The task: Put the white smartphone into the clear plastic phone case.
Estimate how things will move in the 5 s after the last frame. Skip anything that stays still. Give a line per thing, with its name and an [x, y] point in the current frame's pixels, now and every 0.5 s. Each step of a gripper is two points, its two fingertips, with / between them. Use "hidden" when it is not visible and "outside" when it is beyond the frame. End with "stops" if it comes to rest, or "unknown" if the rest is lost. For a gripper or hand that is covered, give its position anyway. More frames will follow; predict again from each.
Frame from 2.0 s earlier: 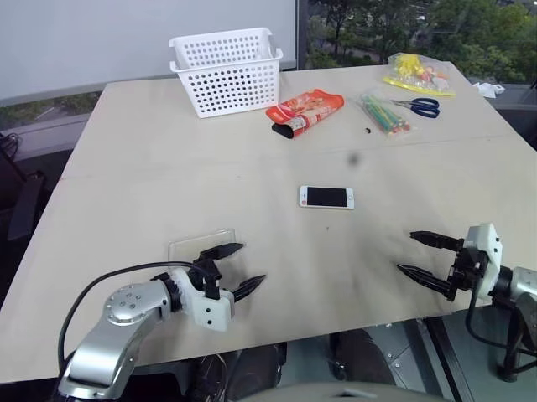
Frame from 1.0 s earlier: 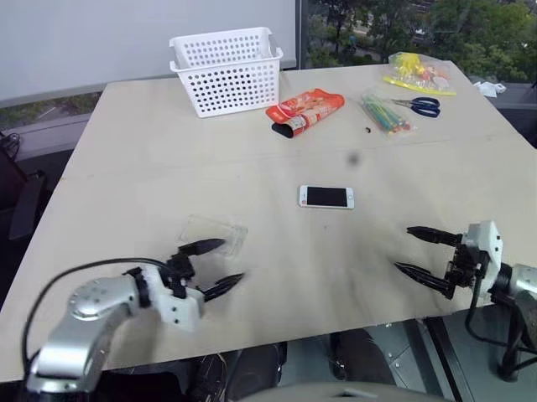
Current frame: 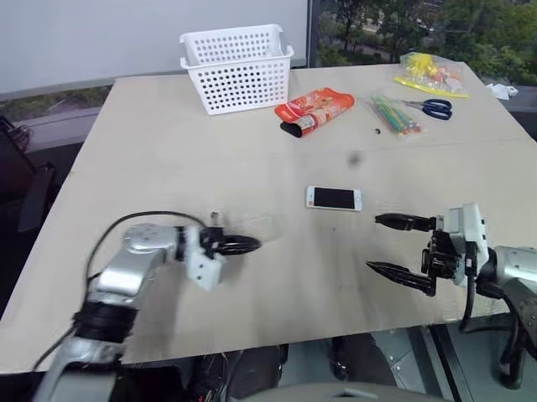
white smartphone: [334, 199] [327, 198] [323, 198] [321, 198] [315, 196] [326, 210] [338, 227] [345, 238] [344, 240] [345, 242] [349, 243]
clear plastic phone case: [249, 229] [324, 243] [311, 242] [310, 242] [305, 241] [307, 241] [310, 241] [311, 241] [313, 241] stops
left gripper: [260, 242]/[261, 246] [319, 245]/[321, 255] [300, 207]/[306, 245] [249, 208]/[259, 243] [248, 208]/[260, 242] [271, 212]/[278, 236] [298, 217]/[300, 228] [319, 228]/[319, 231] [323, 239]/[322, 243] [326, 242]/[325, 246] [329, 244]/[328, 247]
right gripper: [374, 219]/[366, 263] [379, 200]/[366, 239] [355, 183]/[343, 214] [337, 185]/[333, 212] [329, 188]/[326, 211] [339, 200]/[338, 226] [352, 216]/[352, 244] [357, 226]/[359, 256] [357, 228]/[358, 258] [355, 225]/[357, 258] [336, 232]/[338, 258]

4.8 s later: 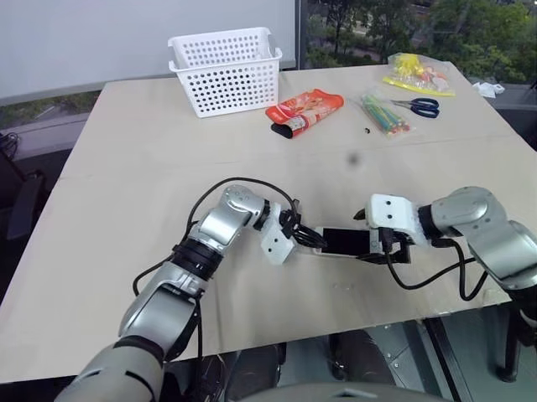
left gripper: [327, 244]/[326, 247] [331, 245]/[330, 248] [328, 245]/[328, 248] [326, 245]/[326, 249] [327, 247]/[326, 250] [328, 248]/[327, 251] [328, 249]/[327, 252] [327, 249]/[327, 252] [323, 244]/[322, 247] [318, 238]/[317, 240] [310, 223]/[310, 226]
right gripper: [352, 219]/[355, 258] [311, 251]/[313, 257] [300, 235]/[301, 240] [288, 218]/[289, 222] [332, 223]/[332, 227] [377, 242]/[377, 246] [393, 235]/[393, 238] [388, 251]/[389, 255] [388, 257]/[388, 261] [389, 260]/[390, 264] [393, 260]/[394, 263]

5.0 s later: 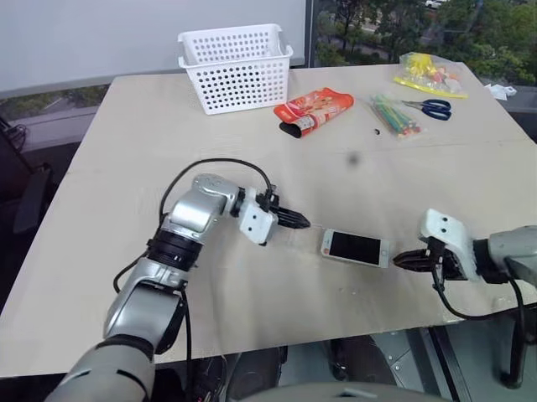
white smartphone: [355, 248] [346, 248] [337, 248] stops
clear plastic phone case: [321, 242] [324, 244] [327, 246] [331, 246] stops
left gripper: [310, 223]/[310, 226] [306, 228]/[305, 232] [302, 234]/[301, 237] [301, 238]/[300, 240] [319, 240]/[318, 244] [322, 244]/[321, 248] [314, 248]/[314, 251] [311, 249]/[310, 252] [314, 238]/[313, 241] [320, 227]/[319, 231] [319, 237]/[318, 241]
right gripper: [393, 260]/[394, 263] [382, 257]/[382, 261] [370, 255]/[371, 258] [365, 250]/[366, 253] [363, 234]/[363, 238] [362, 236]/[362, 240] [361, 251]/[362, 254] [358, 255]/[359, 258] [355, 255]/[356, 259] [353, 254]/[354, 258] [355, 250]/[355, 254]

